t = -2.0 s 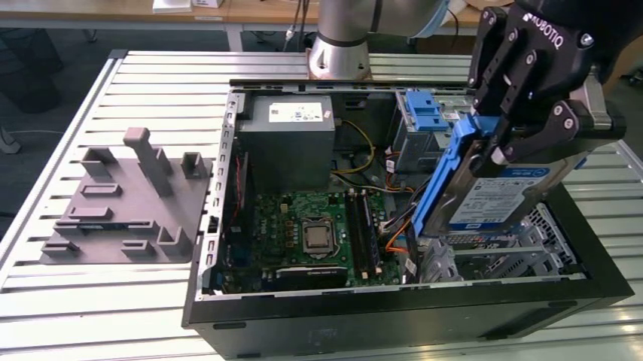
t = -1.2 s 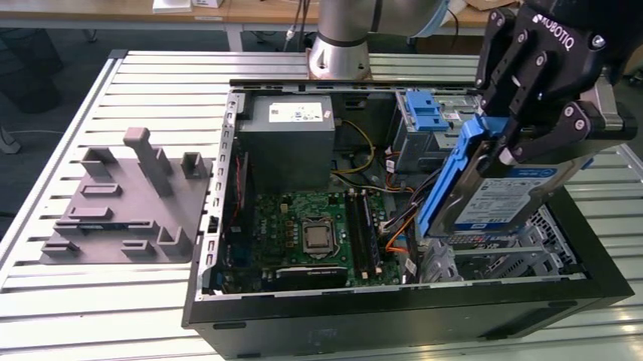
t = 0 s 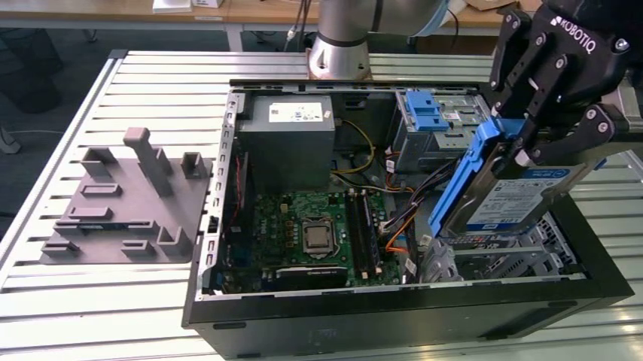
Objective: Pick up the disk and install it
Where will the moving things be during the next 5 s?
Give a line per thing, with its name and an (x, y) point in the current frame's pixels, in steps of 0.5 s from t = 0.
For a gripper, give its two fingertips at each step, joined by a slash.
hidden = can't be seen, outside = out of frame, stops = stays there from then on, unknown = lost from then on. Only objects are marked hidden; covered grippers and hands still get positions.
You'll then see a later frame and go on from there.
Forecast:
hard disk in blue caddy: (519, 183) (523, 183) (528, 185) (533, 186) (535, 188) (535, 189) (535, 190) (535, 190) (535, 192) stops
black Robotiq gripper: (499, 174)/(494, 156) (504, 176)/(499, 158) (510, 178)/(505, 159) (515, 179)/(510, 161) (518, 180)/(512, 162) (518, 182)/(512, 164) (518, 183)/(512, 165) (518, 184)/(512, 166) (518, 186)/(512, 168) (517, 189)/(511, 170) (516, 191)/(510, 173)

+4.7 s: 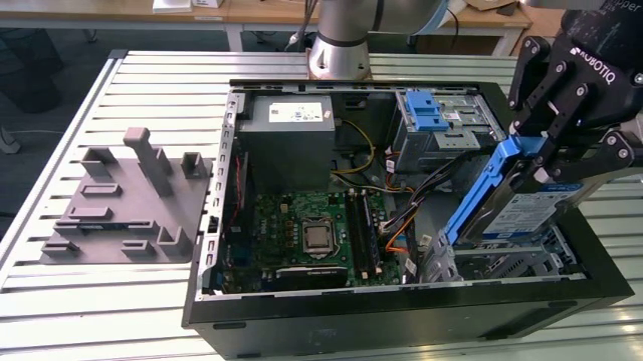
hard disk in blue caddy: (533, 196) (533, 197) (532, 199) (531, 201) (529, 203) (529, 203) (504, 233) (478, 263) stops
black Robotiq gripper: (516, 190)/(510, 171) (515, 192)/(509, 174) (514, 194)/(508, 176) (513, 196)/(507, 178) (511, 198)/(505, 179) (511, 198)/(505, 179) (511, 201)/(502, 173) (508, 204)/(496, 172) (502, 207)/(492, 185) (495, 206)/(489, 193) (489, 207)/(486, 200)

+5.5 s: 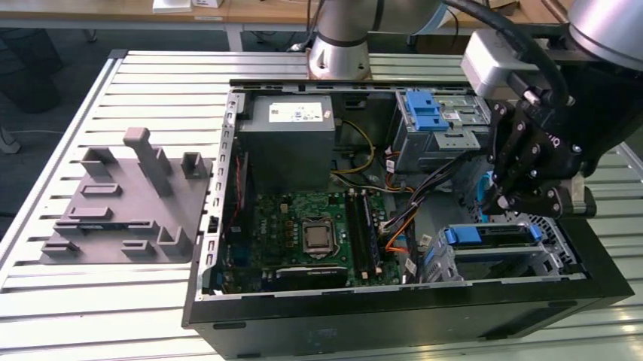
black Robotiq gripper: (485, 212)/(482, 205) (482, 217)/(479, 210) (479, 221)/(476, 214) (477, 225)/(474, 218) (477, 225)/(474, 218) (477, 225)/(474, 218) (479, 225)/(476, 218) (485, 225)/(482, 218) (490, 224)/(487, 217) (494, 224)/(491, 217) (499, 223)/(496, 216)

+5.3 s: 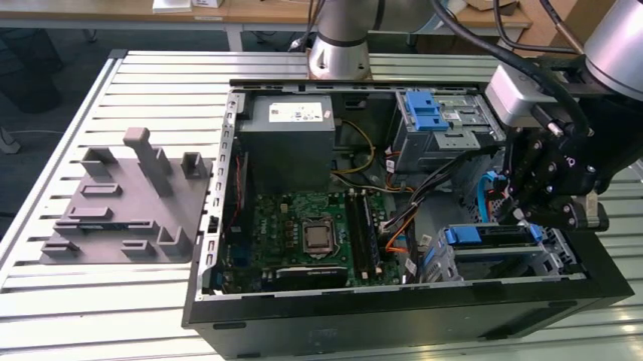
black Robotiq gripper: (501, 223)/(498, 216) (502, 222)/(499, 215) (502, 221)/(499, 214) (505, 218)/(502, 211) (508, 215)/(505, 208) (508, 210)/(505, 203) stops

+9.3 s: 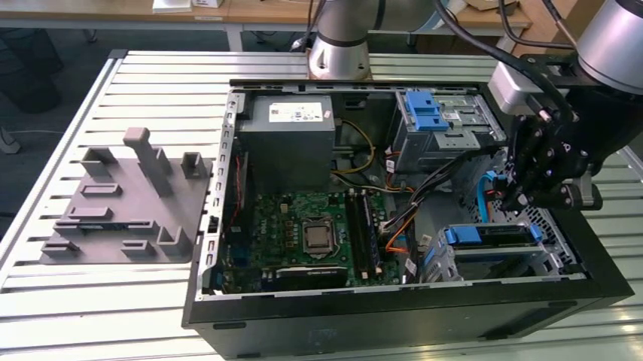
black Robotiq gripper: (505, 209)/(502, 202) (506, 210)/(503, 203) (506, 211)/(503, 204) (505, 211)/(502, 204) (505, 209)/(502, 202) (505, 208)/(502, 201) (505, 207)/(502, 200) (505, 206)/(502, 199) (508, 210)/(505, 203) (511, 216)/(508, 209) (513, 221)/(510, 214)

